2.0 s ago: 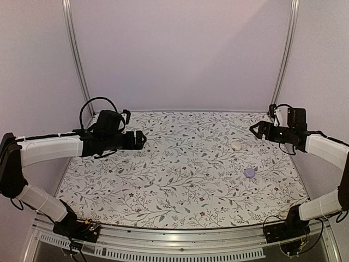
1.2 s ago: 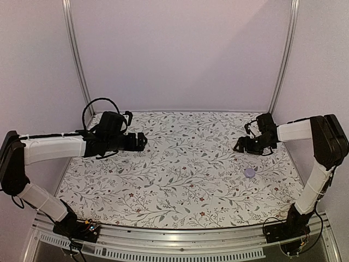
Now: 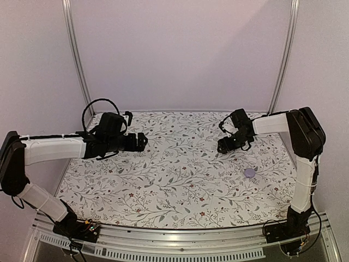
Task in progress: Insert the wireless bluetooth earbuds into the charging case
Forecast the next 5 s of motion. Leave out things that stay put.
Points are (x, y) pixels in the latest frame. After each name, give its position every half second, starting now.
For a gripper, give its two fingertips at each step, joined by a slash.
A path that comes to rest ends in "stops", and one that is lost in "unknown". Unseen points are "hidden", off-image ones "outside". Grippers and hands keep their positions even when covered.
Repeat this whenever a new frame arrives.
pale pink charging case: hidden hidden hidden (207, 142) (193, 167) (189, 181) (188, 187) (188, 191) (189, 194) (187, 187) (188, 182)
robot's left gripper: (128, 140)/(147, 141) (129, 140)/(148, 141) (130, 139)/(149, 141) (142, 136)/(157, 152) (172, 168)/(175, 197) (183, 169)/(183, 195) (189, 181)/(188, 198) (193, 189)/(191, 198) (191, 191)/(190, 199) (186, 183)/(186, 190) (187, 179)/(187, 185)
robot's right gripper: (219, 150)/(231, 146) (222, 152)/(232, 146) (219, 152)/(227, 149) (208, 142)/(211, 140) (196, 174)/(192, 172) (195, 187)/(189, 184) (195, 193)/(188, 190) (195, 197)/(188, 195) (194, 196)/(187, 190) (198, 190)/(194, 178) (193, 192)/(192, 182)

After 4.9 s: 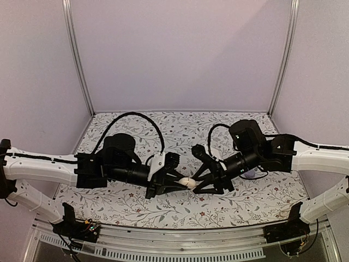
pale pink charging case: (188, 183) (190, 180) (190, 179) (190, 180) (190, 178) (191, 178) (193, 178) (196, 177) stops
robot's left gripper: (186, 180)/(186, 186) (189, 177)/(189, 183) (189, 178)/(189, 184) (185, 172)/(186, 183) (185, 172)/(187, 184) (179, 161)/(181, 171) (179, 165)/(180, 178) (188, 167)/(190, 179) (193, 169)/(193, 175) (194, 170)/(194, 174) (195, 171)/(196, 175)
robot's right gripper: (194, 192)/(192, 181) (191, 191)/(190, 183) (191, 189)/(190, 183) (191, 189)/(191, 184) (191, 187)/(191, 182) (194, 187)/(193, 182) (196, 186)/(196, 181) stops

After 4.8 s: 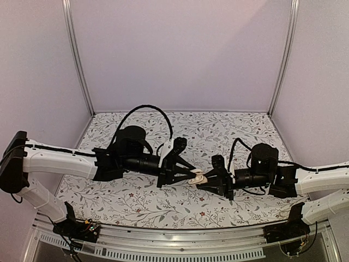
pale pink charging case: (197, 177) (196, 177) (194, 178) (192, 179) (191, 180) (197, 180) (206, 179) (211, 177) (213, 175) stops
robot's left gripper: (195, 170)/(195, 175) (195, 171)/(195, 174) (192, 171)/(193, 174) (190, 173)/(190, 176) (190, 173)/(190, 176) (186, 162)/(188, 174) (173, 157)/(178, 167) (174, 163)/(180, 170) (172, 165)/(177, 173) (174, 169)/(177, 175) (178, 167)/(179, 173)
robot's right gripper: (197, 187)/(197, 181) (197, 187)/(197, 181) (195, 187)/(196, 176) (192, 193)/(192, 184) (191, 191)/(191, 185) (195, 190)/(195, 185) (206, 189)/(207, 183) (211, 185)/(212, 180) stops

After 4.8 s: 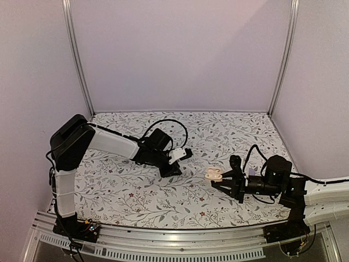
robot's left gripper: (178, 168)/(180, 173) (178, 166)/(179, 172) (172, 163)/(174, 168) (168, 162)/(171, 167) (174, 152)/(179, 156) (174, 161)/(179, 164) (176, 165)/(180, 168) (171, 169)/(173, 171) (162, 176)/(164, 180) stops

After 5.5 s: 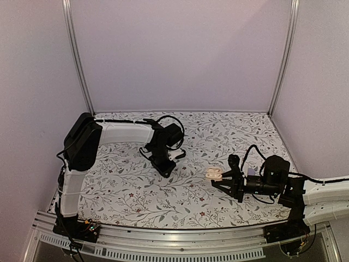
pale pink charging case: (214, 174) (214, 174) (214, 174) (214, 174) (213, 172) (208, 162) (204, 154) (203, 152) stops
small white earbud: hidden hidden hidden hidden hidden hidden (187, 139) (194, 140) (198, 148) stops
robot's left gripper: (164, 174)/(168, 178) (163, 174)/(167, 178) (161, 175)/(165, 179) (161, 175)/(164, 178) (166, 162)/(168, 164) (173, 141)/(174, 144) (183, 135)/(184, 139) (191, 139)/(193, 143) (195, 144)/(197, 148) stops
robot's right gripper: (213, 183)/(214, 179) (213, 183)/(214, 179) (213, 183)/(214, 179) (213, 183)/(214, 179) (213, 183)/(214, 178) (210, 176)/(212, 170) (201, 162)/(203, 157) (199, 161)/(202, 156) stops

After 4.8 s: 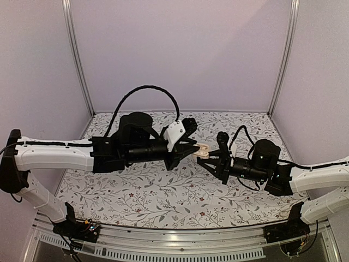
pale pink charging case: (201, 151) (203, 150) (203, 148) (203, 147) (215, 145) (227, 143) (229, 145) stops
small white earbud: (200, 148) (201, 148) (201, 148) (200, 148) (212, 146) (224, 143) (226, 144) stops
robot's left gripper: (197, 144)/(198, 148) (198, 144)/(200, 148) (198, 144)/(199, 148) (198, 142)/(203, 153) (181, 132)/(189, 144) (174, 159)/(180, 165) (185, 162)/(190, 170) (191, 163)/(196, 169) (188, 169)/(193, 174) (181, 175)/(186, 180) (178, 167)/(183, 174)
robot's right gripper: (198, 161)/(200, 156) (199, 159)/(202, 155) (200, 158)/(202, 154) (200, 156)/(202, 153) (203, 154)/(206, 150) (224, 151)/(226, 148) (226, 154)/(228, 151) (227, 153)/(230, 150) (228, 153)/(230, 150) (227, 155)/(229, 152) (226, 155)/(229, 152)

